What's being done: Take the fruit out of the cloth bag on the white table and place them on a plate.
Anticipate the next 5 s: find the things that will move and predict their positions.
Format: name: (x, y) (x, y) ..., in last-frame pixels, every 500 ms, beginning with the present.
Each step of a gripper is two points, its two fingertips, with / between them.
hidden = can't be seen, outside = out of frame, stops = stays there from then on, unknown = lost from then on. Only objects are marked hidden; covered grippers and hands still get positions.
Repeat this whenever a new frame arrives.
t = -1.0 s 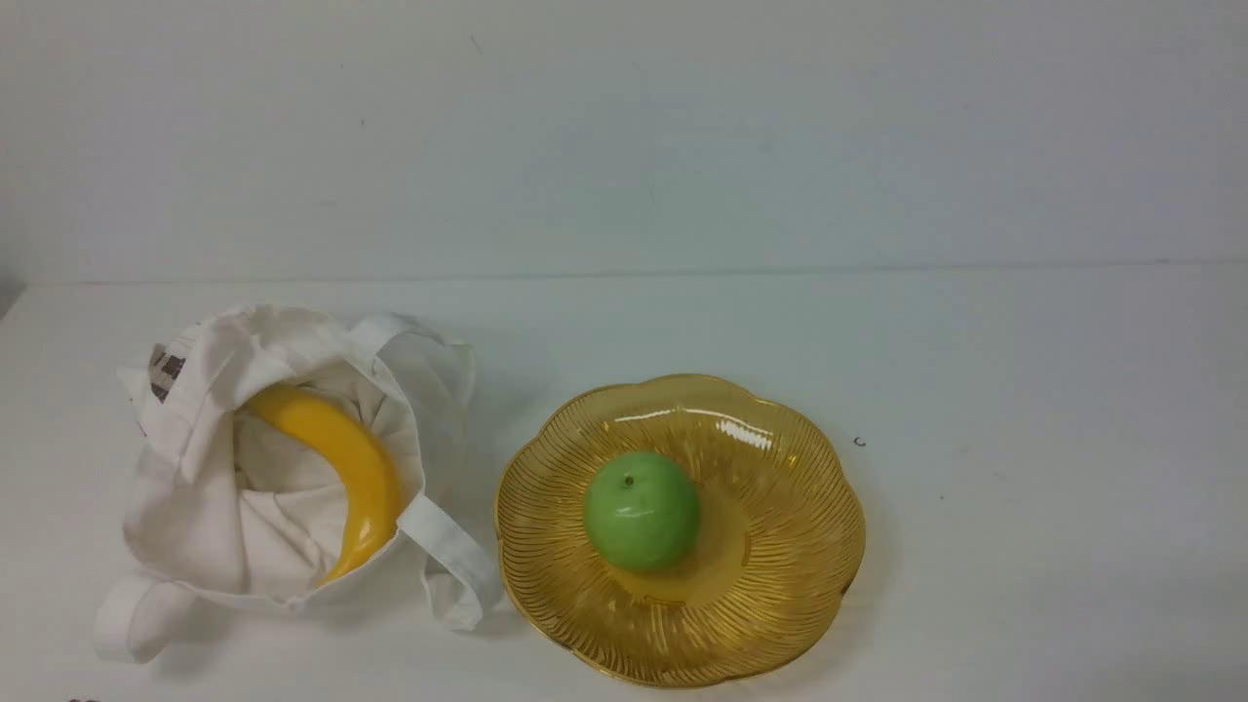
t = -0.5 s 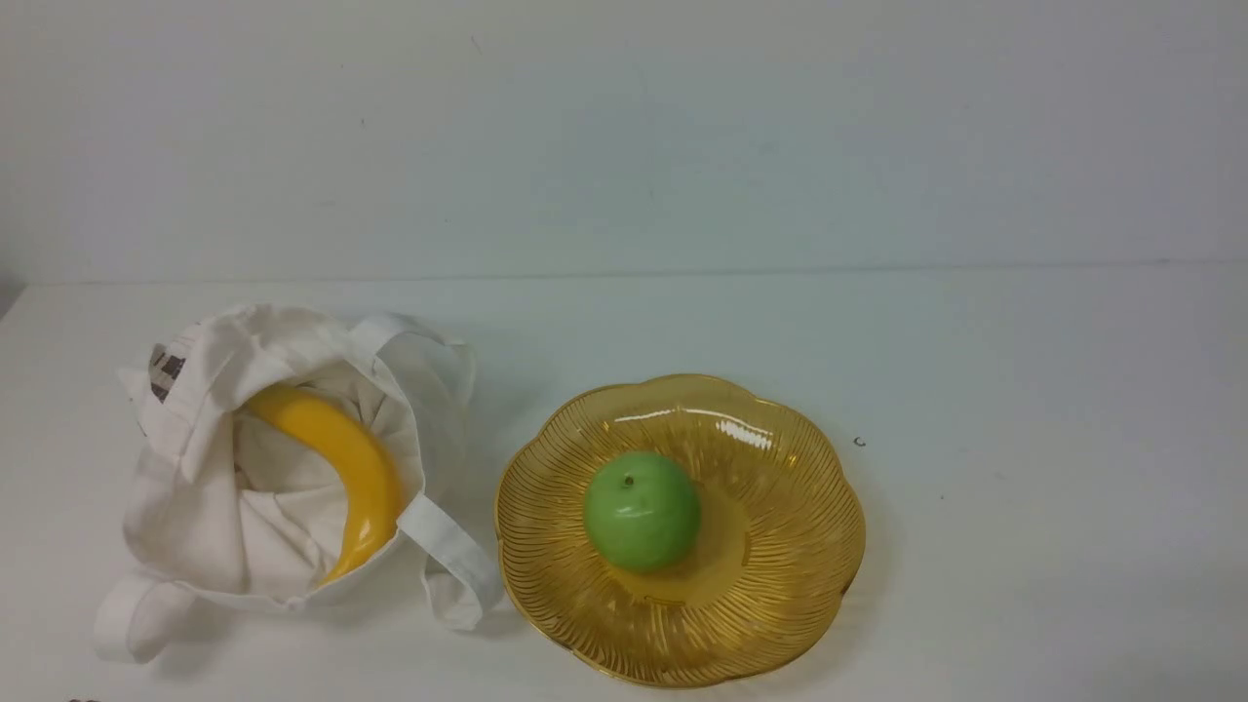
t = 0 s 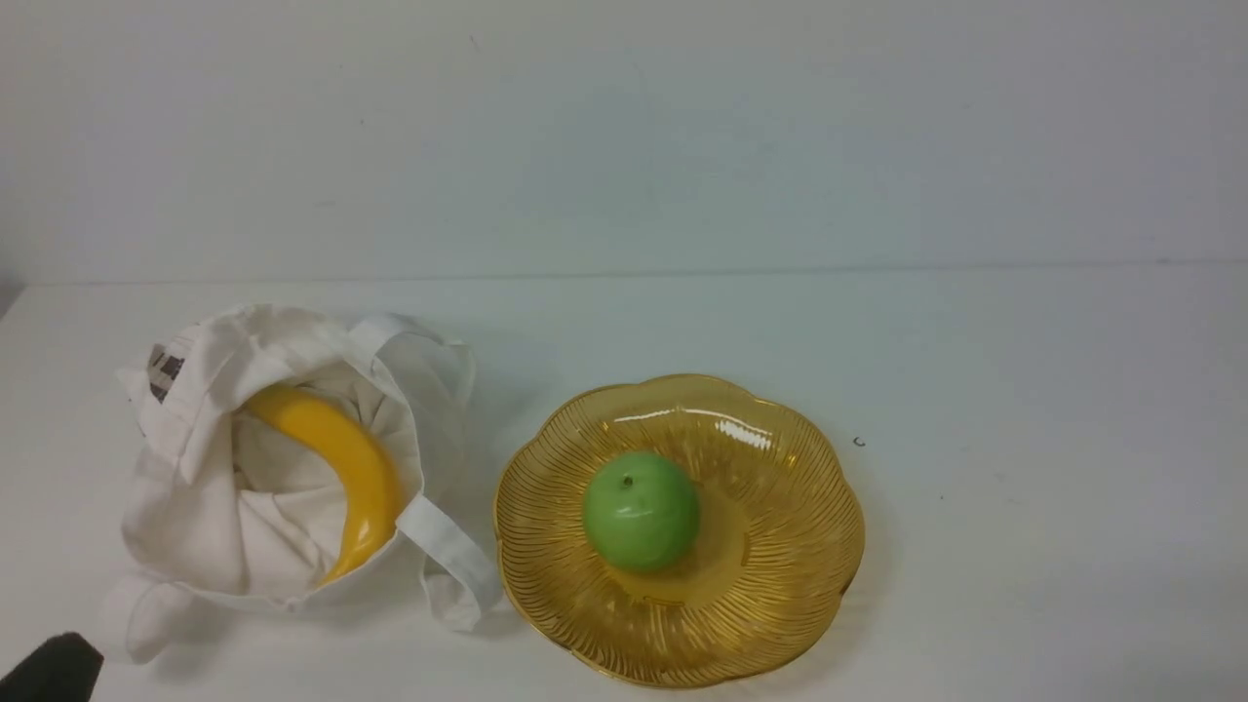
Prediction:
yellow banana: (347, 470) (347, 470) (347, 470) (347, 470) (347, 470) (349, 472) (351, 472) (339, 450) (367, 503) (435, 552) (659, 515)
robot's left gripper: (86, 663)/(86, 663) outside (251, 513)/(251, 513) (287, 462)/(313, 462) (285, 499)/(375, 484) (324, 495)/(412, 491) (343, 516)/(397, 514) (335, 491)/(377, 493) (308, 580)/(353, 585) (359, 648)/(407, 663) (670, 604)/(717, 629)

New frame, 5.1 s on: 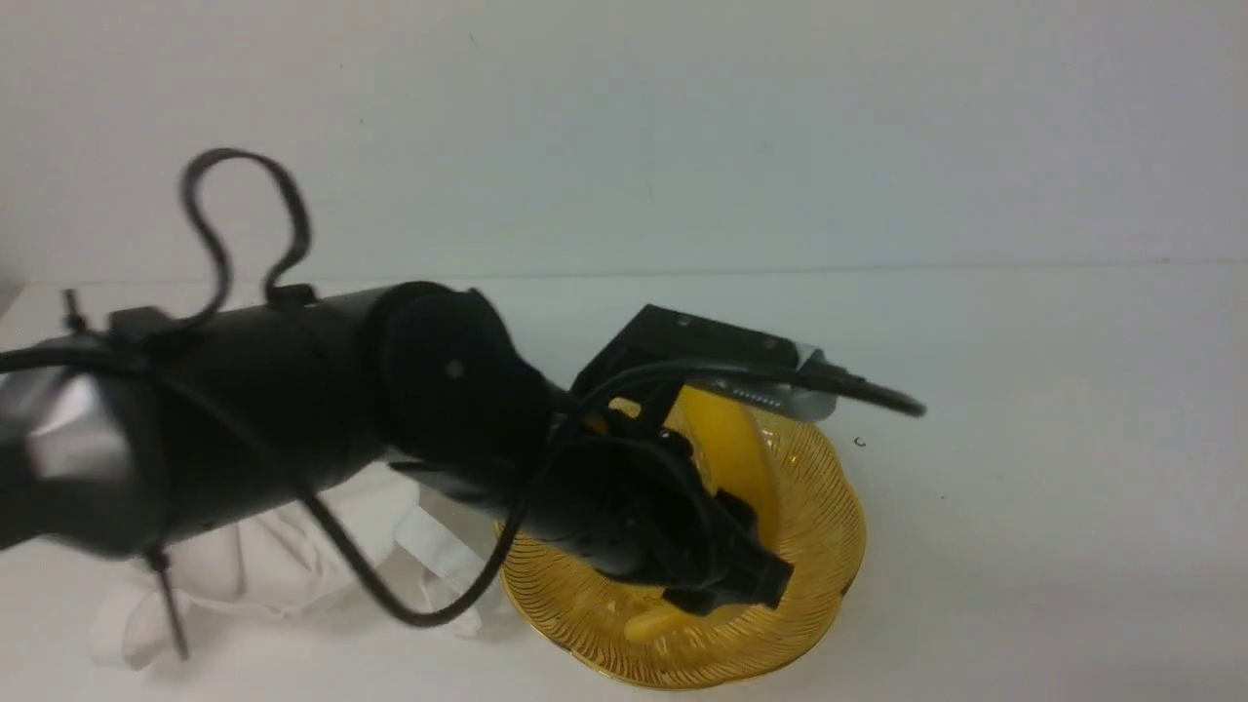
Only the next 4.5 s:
yellow banana: (729, 499) (745, 506) (737, 532) stops
robot's left gripper: (712, 569)/(757, 592) (738, 528)/(797, 549) (617, 425)/(645, 434) (221, 304)/(221, 304) (25, 521)/(25, 521) outside (25, 646)/(25, 646) outside stops

